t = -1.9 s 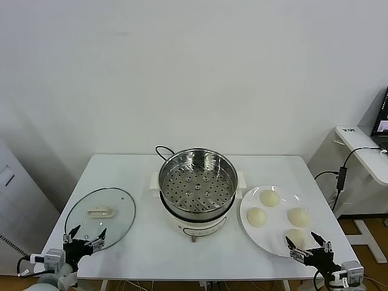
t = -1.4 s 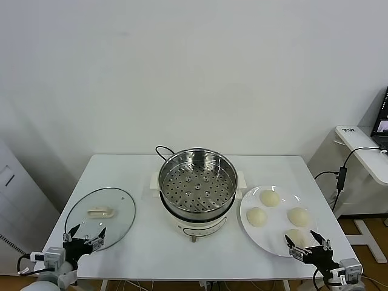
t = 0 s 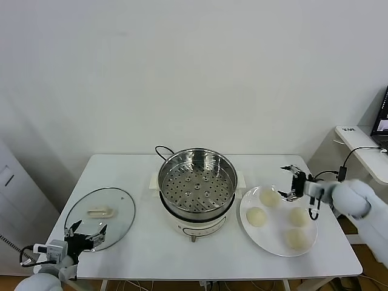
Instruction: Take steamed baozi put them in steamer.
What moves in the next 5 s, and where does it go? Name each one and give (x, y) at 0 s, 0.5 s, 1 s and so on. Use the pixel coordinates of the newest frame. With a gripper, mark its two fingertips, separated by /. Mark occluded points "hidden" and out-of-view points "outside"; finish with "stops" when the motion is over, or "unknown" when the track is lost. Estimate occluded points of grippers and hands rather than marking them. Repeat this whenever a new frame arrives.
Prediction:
white baozi: (270, 198) (270, 198) (270, 198) (270, 198) (269, 197) (257, 172) (238, 148) (208, 151) (202, 163) (199, 169) (199, 170)
right gripper: (278, 191)/(281, 168) (272, 198)/(267, 176) (272, 203)/(264, 182) (271, 205)/(263, 189) (269, 204)/(264, 191) (258, 178)/(252, 167) (242, 153)/(232, 144) (215, 154)/(201, 150) (209, 164)/(194, 163) (212, 173)/(189, 169) (224, 168)/(198, 155)

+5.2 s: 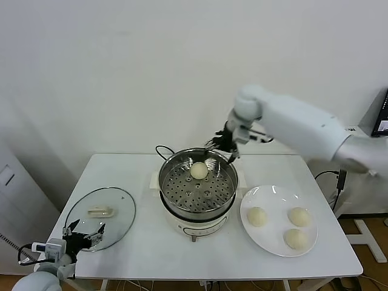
white baozi: (256, 216) (256, 216) (256, 216) (256, 216) (256, 216) (258, 213) (261, 192) (239, 164) (202, 171) (184, 179) (181, 184)
right gripper: (229, 163)/(204, 145) (245, 182)/(226, 162) (260, 201)/(248, 179) (264, 218)/(255, 196) (260, 225)/(254, 205) (259, 222)/(256, 206) (261, 200)/(259, 185) (236, 173)/(237, 156) (200, 179)/(201, 162) (182, 188)/(183, 170) (202, 187)/(200, 168)

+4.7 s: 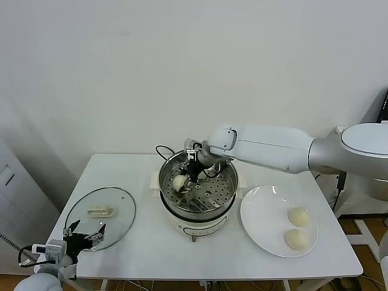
white baozi: (296, 238) (296, 238) (296, 238) (296, 238) (296, 238) (296, 238) (279, 206) (261, 175) (210, 167) (197, 191) (197, 198)
right gripper: (179, 192)/(180, 174) (218, 184)/(214, 164) (266, 202)/(256, 178) (298, 228)/(283, 204) (304, 242)/(289, 219) (303, 250)/(290, 230) (284, 215)/(274, 199) (265, 180)/(258, 167) (218, 169)/(206, 158) (207, 189)/(192, 186) (210, 195)/(189, 194)

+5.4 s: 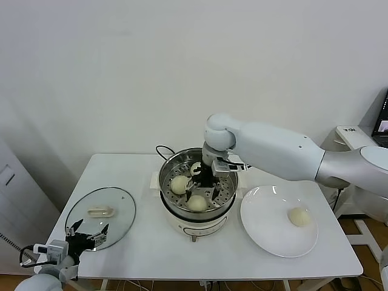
white baozi: (298, 216) (298, 216) (298, 216) (298, 216) (298, 216) (298, 216) (298, 216) (271, 190) (247, 170) (236, 175) (226, 181)
right gripper: (213, 199)/(187, 201) (245, 196)/(222, 189) (277, 193)/(258, 176) (297, 204)/(281, 183) (304, 219)/(291, 199) (304, 226)/(294, 207) (302, 222)/(297, 209) (273, 196)/(270, 182) (247, 176)/(246, 161) (236, 182)/(235, 166) (225, 187)/(225, 170)

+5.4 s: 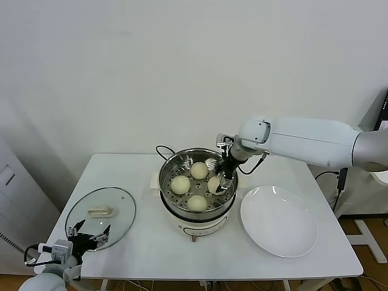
glass lid with cream handle: (100, 218) (100, 218) (100, 218) (100, 218) (100, 218) (100, 218) (100, 218) (100, 218) (98, 212) (101, 189) (110, 169)
left gripper: (85, 219)/(110, 224) (85, 212)/(111, 216) (81, 204)/(106, 210) (75, 195)/(98, 207) (81, 194)/(98, 208) (91, 194)/(100, 209) (99, 194)/(101, 210) (100, 191)/(101, 209) (101, 189)/(102, 195) (103, 165)/(103, 170) (111, 145)/(112, 149)
right gripper: (216, 192)/(216, 173) (216, 157)/(222, 138) (232, 142)/(247, 128) (260, 140)/(283, 134) (272, 152)/(297, 148) (280, 166)/(305, 164) (286, 179)/(311, 177) stops

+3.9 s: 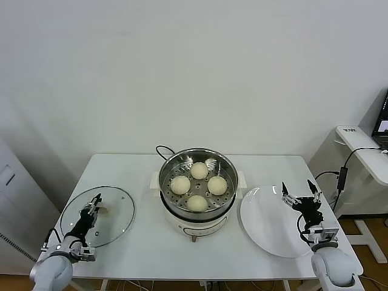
glass lid with cream handle: (98, 216) (100, 193) (103, 170) (138, 162) (174, 166) (194, 173) (196, 177) (198, 179) stops
left gripper: (101, 193)/(101, 199) (102, 170)/(103, 175) (104, 147)/(105, 151) (139, 138)/(139, 143) (176, 142)/(176, 147) (196, 149)/(196, 153) (198, 152)/(198, 156) (199, 155)/(199, 160) (194, 155)/(195, 165) (175, 153)/(194, 172) (125, 150)/(150, 161)
right gripper: (283, 182)/(307, 179) (283, 181)/(308, 178) (283, 180)/(309, 177) (286, 179)/(312, 176) (290, 180)/(316, 178) (291, 182)/(316, 179) (291, 183)/(316, 180) (291, 183)/(316, 181) (291, 184)/(316, 181) (288, 183)/(313, 181) (284, 184)/(309, 182)

